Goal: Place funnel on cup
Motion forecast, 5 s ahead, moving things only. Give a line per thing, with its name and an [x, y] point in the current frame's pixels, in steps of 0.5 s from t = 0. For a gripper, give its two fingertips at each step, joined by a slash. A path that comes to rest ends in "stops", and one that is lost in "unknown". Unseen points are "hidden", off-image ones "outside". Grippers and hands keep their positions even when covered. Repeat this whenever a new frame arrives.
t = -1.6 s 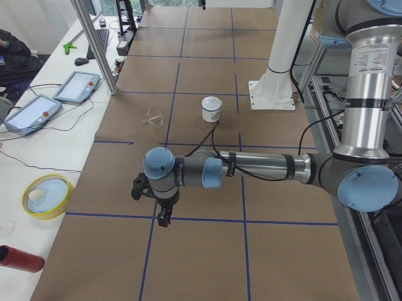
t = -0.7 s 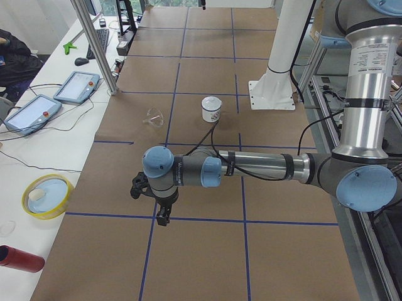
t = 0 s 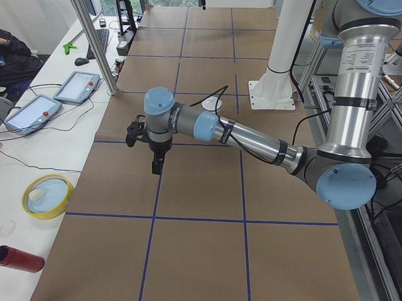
white round lid: [212, 103] [212, 103] [212, 103] [212, 103] [212, 103] [212, 103] [212, 103] [211, 102] [211, 100] [209, 104] [204, 114]
robot's left gripper: [158, 175]/[163, 156] [173, 126]/[176, 110] [191, 105]/[191, 91] [200, 102]/[201, 90] [208, 103]/[208, 92] [210, 104]/[210, 93] [211, 105]/[210, 95] [211, 105]/[210, 96] [211, 102]/[211, 97] [207, 96]/[206, 92] [202, 109]/[203, 104]

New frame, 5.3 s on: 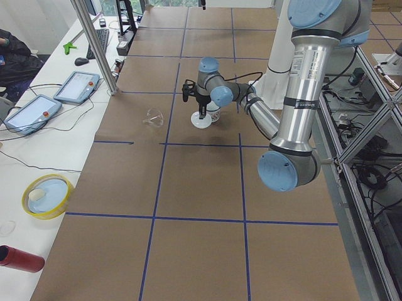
white round lid: [201, 120] [202, 129] [202, 134] stops
clear funnel: [154, 118] [154, 118] [154, 118] [154, 118] [154, 118] [154, 118] [154, 118] [154, 118] [154, 118] [152, 114] [150, 109]
robot's left gripper: [201, 119]/[201, 114] [201, 131]/[200, 126] [203, 132]/[203, 128] [202, 131]/[202, 119] [186, 117]/[184, 103] [167, 106]/[159, 93] [163, 111]/[153, 99] [164, 114]/[154, 103] [159, 117]/[150, 106] [154, 117]/[147, 108] [145, 103]/[145, 103]

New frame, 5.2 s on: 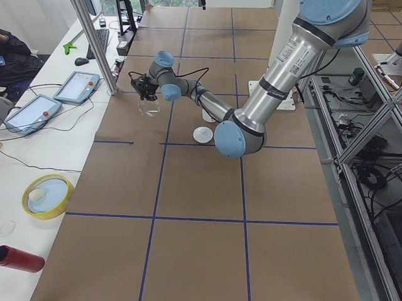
clear funnel: [149, 107] [166, 100] [184, 93] [200, 91] [209, 93] [210, 97] [211, 100] stops
robot's left gripper: [143, 100]/[143, 100] [151, 90]/[151, 89] [175, 85]/[175, 85] [199, 85]/[198, 85] [208, 86]/[208, 86] [211, 90]/[210, 89] [209, 93]/[208, 92] [208, 94]/[204, 86] [193, 87]/[190, 76] [170, 98]/[169, 85] [148, 133]/[153, 118]

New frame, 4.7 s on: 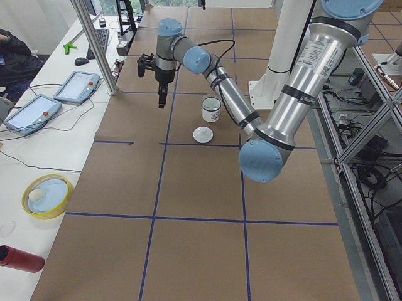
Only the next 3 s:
robot's left gripper: [161, 109]/[162, 95] [141, 155]/[149, 139] [153, 203]/[163, 183] [163, 221]/[171, 199] [166, 226]/[174, 203] stops

